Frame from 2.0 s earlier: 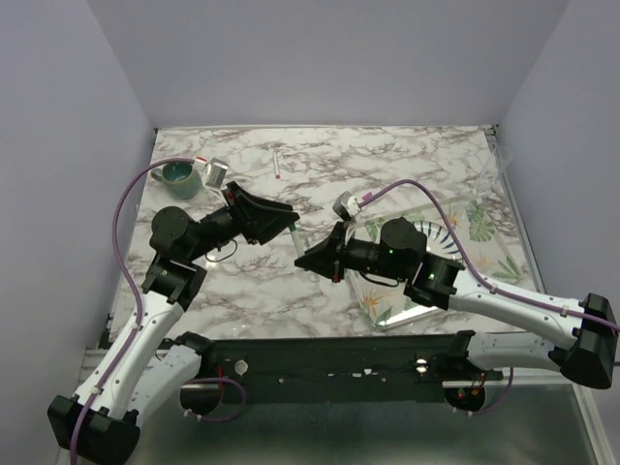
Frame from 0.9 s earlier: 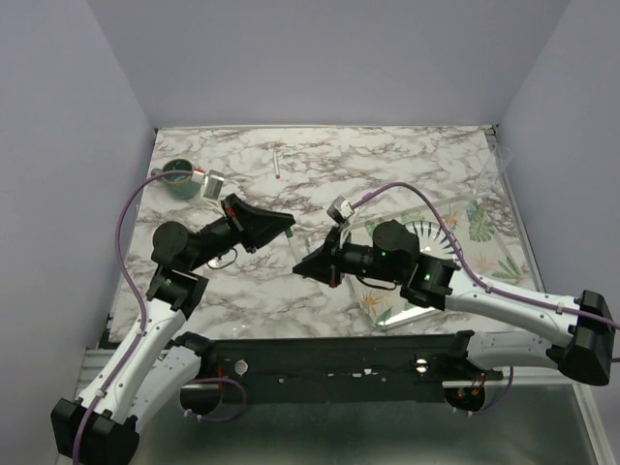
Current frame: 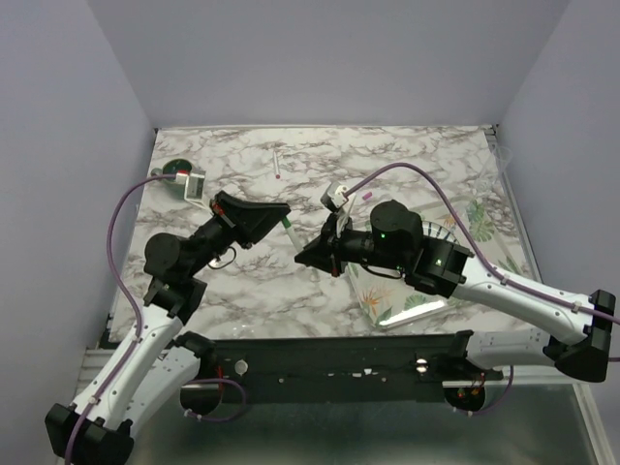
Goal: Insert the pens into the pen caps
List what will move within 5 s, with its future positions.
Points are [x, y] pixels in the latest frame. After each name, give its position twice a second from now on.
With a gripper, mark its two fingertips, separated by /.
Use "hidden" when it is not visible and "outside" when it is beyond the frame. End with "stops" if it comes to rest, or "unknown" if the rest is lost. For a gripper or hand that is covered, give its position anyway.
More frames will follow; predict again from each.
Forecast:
white pen with green cap: [292, 235] [297, 239] [305, 239] [308, 230] [310, 226] [308, 231] [310, 233] [316, 231] [323, 229] [325, 198] [309, 219]
robot's left gripper: [290, 207]/[290, 207] [300, 212]/[300, 212] [307, 213]/[307, 213] [309, 201]/[309, 201] [311, 200]/[311, 200] [305, 210]/[305, 210] [309, 210]/[309, 210] [314, 206]/[314, 206] [319, 209]/[319, 209] [302, 174]/[319, 192] [263, 201]/[294, 217]
robot's right gripper: [298, 250]/[298, 250] [301, 255]/[301, 255] [310, 254]/[310, 254] [311, 241]/[311, 241] [316, 235]/[316, 235] [313, 249]/[313, 249] [319, 241]/[319, 241] [322, 241]/[322, 241] [334, 245]/[334, 245] [318, 212]/[318, 212] [310, 242]/[310, 242]

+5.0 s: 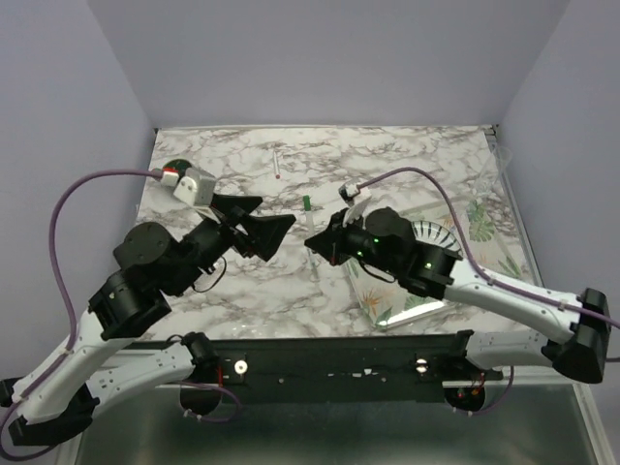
white pen with green cap: [309, 219] hidden [296, 271] [288, 272] stops
white pen with pink tip: [277, 164] [277, 164] [277, 164] [277, 164] [277, 164] [277, 164] [277, 164] [273, 176] [279, 204] [297, 224] [309, 227]
robot's left gripper: [263, 198]/[293, 214] [217, 224]/[253, 232] [189, 224]/[226, 226] [212, 216]/[250, 217] [248, 163]/[277, 157] [271, 154]/[284, 151] [270, 165]/[280, 163] [274, 169]/[274, 169] [269, 209]/[269, 209] [305, 224]/[305, 224] [312, 224]/[312, 224]
robot's right gripper: [310, 239]/[310, 239] [297, 262]/[297, 262] [297, 278]/[303, 277] [296, 272]/[303, 271] [319, 278]/[337, 273] [320, 269]/[337, 261] [320, 260]/[338, 252] [332, 251]/[349, 243] [328, 239]/[347, 239] [306, 207]/[321, 212] [309, 211]/[309, 211]

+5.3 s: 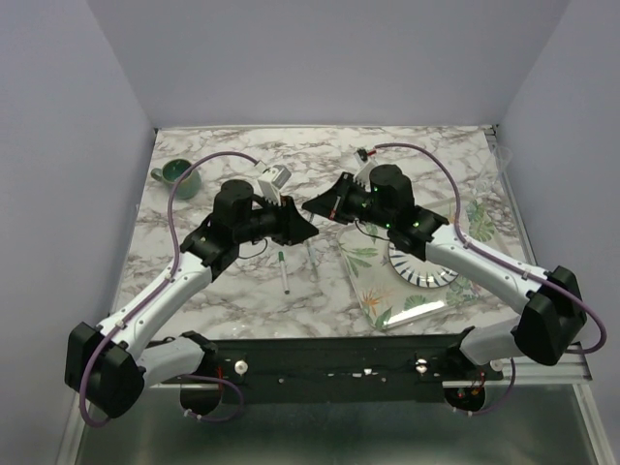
white pen with pink tip: [309, 227] [308, 227] [298, 224] [275, 218] [255, 219] [252, 218] [250, 218] [250, 218] [243, 216] [225, 215] [209, 215]
pink pen cap: hidden hidden hidden hidden [367, 196] [367, 196] [367, 196] [367, 196] [343, 205] [308, 219] hidden
robot's left gripper: [313, 227]/[318, 229] [314, 228]/[319, 230] [312, 229]/[313, 229] [280, 228]/[282, 228] [258, 226]/[260, 226] [255, 225]/[257, 226] [255, 225]/[257, 225] [254, 225]/[256, 225] [251, 223]/[253, 223] [226, 218]/[228, 219] [213, 217]/[215, 217]
robot's right gripper: [306, 206]/[306, 206] [302, 210]/[302, 210] [298, 212]/[311, 213] [328, 179]/[344, 176] [361, 183]/[376, 185] [372, 184]/[379, 191] [369, 194]/[375, 201] [366, 194]/[371, 199] [354, 197]/[355, 198] [305, 230]/[307, 229] [314, 228]/[315, 227]

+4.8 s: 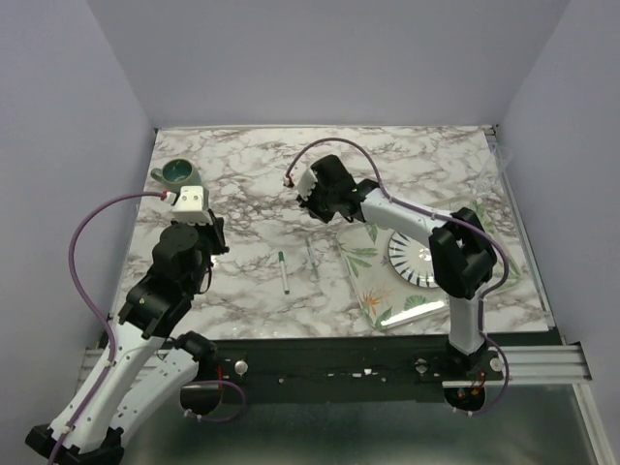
white pen with pink tip: [212, 215] [204, 215] [196, 214] [195, 214] [193, 215] [192, 216] [192, 216] [192, 216] [192, 216] [210, 220] [264, 243]
pink pen cap: hidden hidden hidden hidden hidden [334, 312] [334, 312] [334, 312] [334, 312] hidden [334, 203]
robot's left gripper: [218, 217]/[220, 217] [203, 217]/[206, 217] [203, 217]/[205, 217] [203, 217]/[206, 217] [201, 217]/[204, 217] [201, 218]/[203, 218] [202, 218]/[205, 218] [201, 218]/[203, 218] [201, 218]/[203, 218] [219, 219]/[221, 219] [283, 253]/[285, 254]
robot's right gripper: [311, 215]/[312, 214] [316, 285]/[315, 284] [329, 309]/[329, 308] [336, 316]/[328, 306] [309, 287]/[315, 273] [324, 289]/[340, 297] [336, 297]/[345, 308] [335, 305]/[343, 314] [334, 308]/[339, 314] [341, 303]/[341, 303] [338, 217]/[338, 217]

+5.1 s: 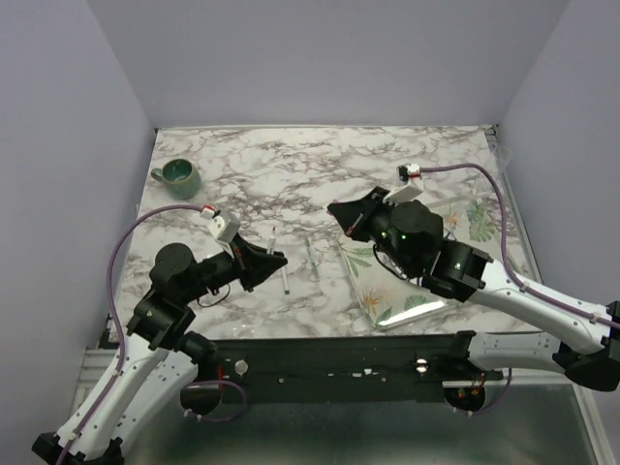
white pen with pink tip: [271, 246] [272, 251] [270, 252] [269, 252] [268, 252] [268, 253] [266, 255] [265, 258] [265, 264] stops
pink pen cap: [334, 203] [284, 192] [277, 212] [275, 219] [274, 221] [273, 229] [270, 236] [268, 242] [266, 249] stops
robot's left gripper: [286, 256]/[287, 258] [288, 261]/[289, 263] [286, 262]/[287, 263] [285, 261]/[286, 262] [284, 260]/[285, 262] [283, 263]/[284, 264] [283, 266]/[283, 268] [284, 265]/[285, 267] [281, 269]/[282, 272] stops
robot's right gripper: [333, 205]/[333, 205] [281, 194]/[281, 194] [275, 216]/[275, 216] [273, 222]/[273, 222] [273, 221]/[273, 221] [270, 233]/[270, 233] [267, 241]/[267, 241] [272, 247]/[281, 227] [253, 234]/[264, 214] [249, 237]/[254, 228] [247, 242]/[255, 228]

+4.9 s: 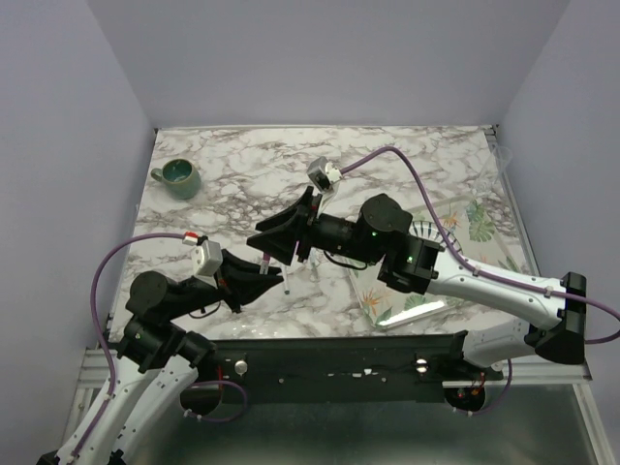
white pen with pink tip: [264, 266] [264, 266] [269, 271] [279, 270] [285, 273] [289, 263] [295, 257] [295, 259] [281, 239] [259, 250] [256, 265]
pink pen cap: [266, 254] [266, 254] [272, 258] [282, 257] [289, 262] [293, 254] [300, 247] [301, 249] [283, 224] hidden hidden
robot's left gripper: [282, 272]/[283, 274] [282, 272]/[282, 274] [284, 276]/[285, 278] [295, 279]/[296, 281] [300, 283]/[300, 285] [302, 272]/[302, 274] [307, 264]/[307, 266] [308, 271]/[308, 273] [294, 246]/[295, 248] [266, 245]/[268, 245] [259, 276]/[264, 274]
robot's right gripper: [247, 241]/[255, 227] [247, 243]/[255, 228] [254, 246]/[255, 244] [270, 246]/[271, 244] [274, 256]/[275, 253] [273, 250]/[274, 247] [288, 237]/[290, 235] [290, 241]/[291, 239] [330, 249]/[353, 233] [366, 261]/[392, 258] [370, 263]/[395, 262]

